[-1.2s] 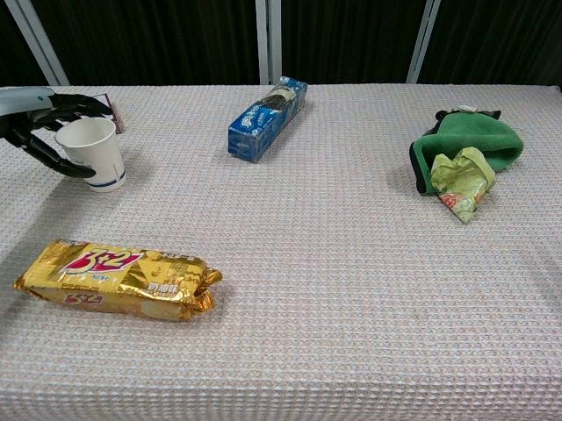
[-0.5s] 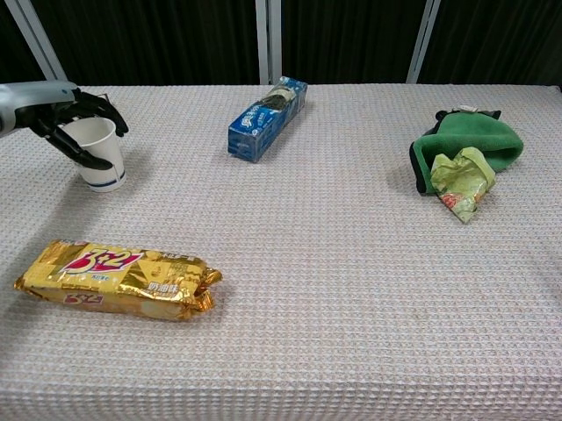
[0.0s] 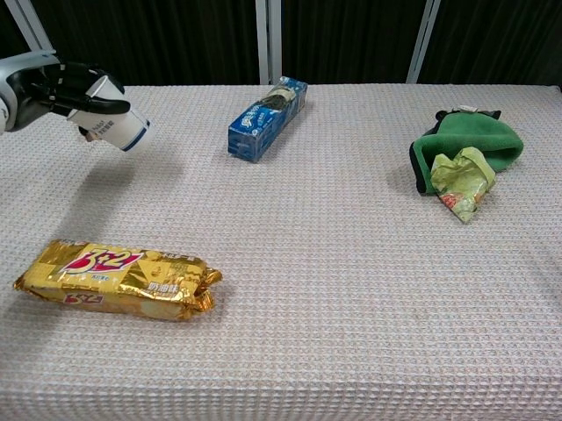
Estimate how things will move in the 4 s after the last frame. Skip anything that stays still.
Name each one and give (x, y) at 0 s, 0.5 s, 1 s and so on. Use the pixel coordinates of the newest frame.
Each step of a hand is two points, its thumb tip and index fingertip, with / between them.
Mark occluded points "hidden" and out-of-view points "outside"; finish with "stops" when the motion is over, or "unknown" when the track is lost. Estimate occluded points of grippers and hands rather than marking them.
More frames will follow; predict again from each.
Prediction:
white paper cup: (109, 116) (111, 145) (104, 159) (102, 159) (103, 155) (113, 138) (118, 135) (106, 153) (107, 153)
left robot hand: (128, 107)/(123, 90) (120, 131)/(119, 117) (112, 157)/(121, 122) (115, 176)/(134, 128) (121, 178)/(137, 136) (130, 147)/(129, 110) (133, 130)/(118, 99) (75, 138)/(69, 94) (8, 123)/(5, 63)

